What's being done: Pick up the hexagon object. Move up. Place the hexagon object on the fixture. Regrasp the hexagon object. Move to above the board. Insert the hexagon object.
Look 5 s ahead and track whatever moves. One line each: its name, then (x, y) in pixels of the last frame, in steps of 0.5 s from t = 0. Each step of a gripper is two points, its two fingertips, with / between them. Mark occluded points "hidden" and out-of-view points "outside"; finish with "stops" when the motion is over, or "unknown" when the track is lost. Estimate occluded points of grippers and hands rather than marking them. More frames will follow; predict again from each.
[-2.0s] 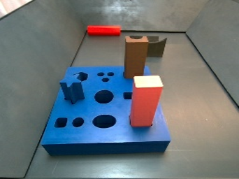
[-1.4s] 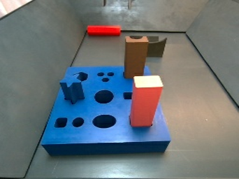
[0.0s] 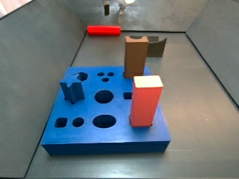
gripper: (120, 22)/(108, 16) (112, 26)/(105, 19) (106, 30)/(103, 22) (97, 30)/(96, 22) (96, 28)/(96, 21) (101, 29)/(103, 22) (104, 34)/(106, 26) (103, 36)/(106, 29) (103, 37)/(105, 30) (103, 43)/(105, 35) (104, 40)/(105, 37)

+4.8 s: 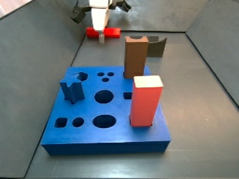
red hexagonal peg: (103, 33) (101, 34) (100, 33) (100, 30) (100, 23) (100, 16) (99, 8) (99, 0) hidden hidden (111, 0)
gripper: (103, 43)/(105, 35) (102, 40)/(103, 37) (102, 40)/(103, 37) (102, 36)/(103, 33) (101, 29)/(103, 26) (102, 22)/(103, 19) (101, 14)/(102, 12) (100, 5)/(101, 3) outside outside outside

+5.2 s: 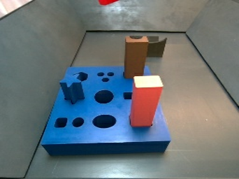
red hexagonal peg: (111, 0) (129, 1) (143, 0) (148, 1) (150, 9) (150, 25) (149, 35) (149, 36) (149, 38) stops
gripper: outside (140, 2)/(128, 3) (150, 4)/(138, 6) (156, 4)/(144, 6) (156, 15)/(145, 15) (155, 34)/(144, 33) (154, 42)/(145, 41) (162, 37)/(140, 37) (166, 22)/(142, 22) (171, 8)/(145, 7) outside

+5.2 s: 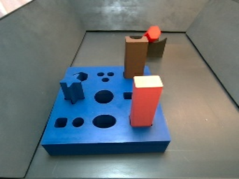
red hexagonal peg: (149, 38) (149, 38) (149, 38) (149, 38) (149, 38) (149, 38) (149, 38) (150, 37) (151, 35) (155, 29) (163, 10)
gripper: outside outside outside outside outside outside (170, 1)/outside (166, 18)/(141, 19) (164, 33)/(140, 33) (161, 29)/(150, 29) (170, 10)/(158, 11)

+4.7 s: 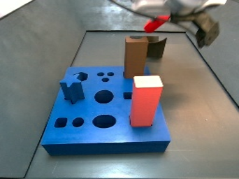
red hexagonal peg: (159, 20) (166, 3) (162, 0) (146, 0) (130, 1) (117, 2) (113, 3) (103, 11) (92, 21) (82, 35) (75, 45)
gripper: (165, 20)/(154, 21) (173, 1)/(162, 2) outside outside outside outside outside outside outside (85, 26)/(71, 23) (82, 34)/(69, 31)

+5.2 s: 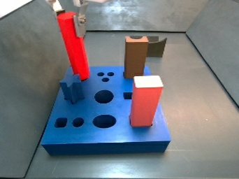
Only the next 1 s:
red hexagonal peg: (74, 47) (70, 50) (71, 58)
blue board with shaped holes: (106, 106) (105, 106) (101, 102)
gripper: (81, 35)/(68, 32) (75, 40)/(61, 37) (78, 49)/(65, 46)

